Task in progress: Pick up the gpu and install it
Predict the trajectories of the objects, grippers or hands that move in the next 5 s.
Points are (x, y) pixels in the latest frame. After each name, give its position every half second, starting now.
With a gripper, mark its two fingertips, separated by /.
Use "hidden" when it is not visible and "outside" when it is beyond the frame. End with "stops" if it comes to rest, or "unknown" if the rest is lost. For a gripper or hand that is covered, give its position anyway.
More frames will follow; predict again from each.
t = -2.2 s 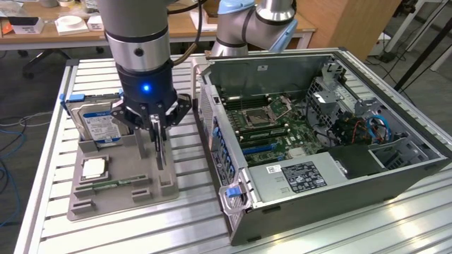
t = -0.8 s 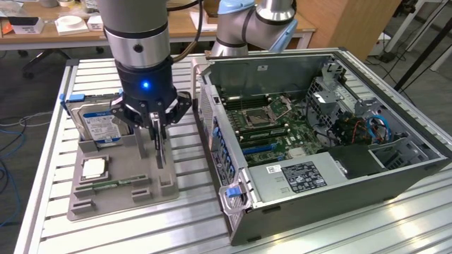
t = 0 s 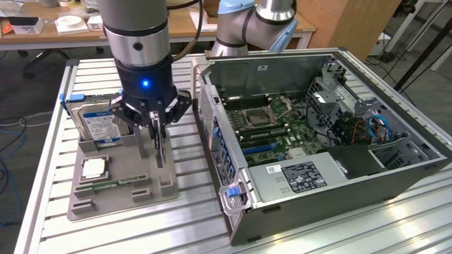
graphics card: (159, 140) (159, 139) (159, 138) (158, 137) (158, 136) (158, 136) (158, 135) (158, 134) stops

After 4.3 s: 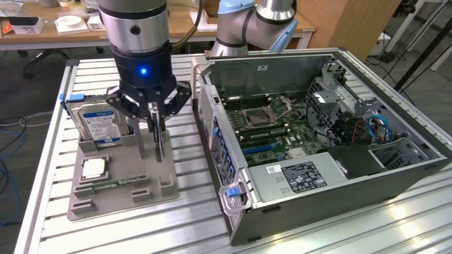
graphics card: (157, 132) (157, 131) (157, 130) (157, 129) (157, 127) (157, 125) (157, 123) (156, 122) (156, 121) stops
black two-finger gripper: (151, 132)/(163, 131) (151, 131)/(163, 130) (150, 130)/(163, 129) (150, 129)/(163, 127) (150, 127)/(162, 125) (150, 125)/(162, 124) (150, 124)/(162, 123) (149, 123)/(162, 121) (149, 121)/(162, 120) stops

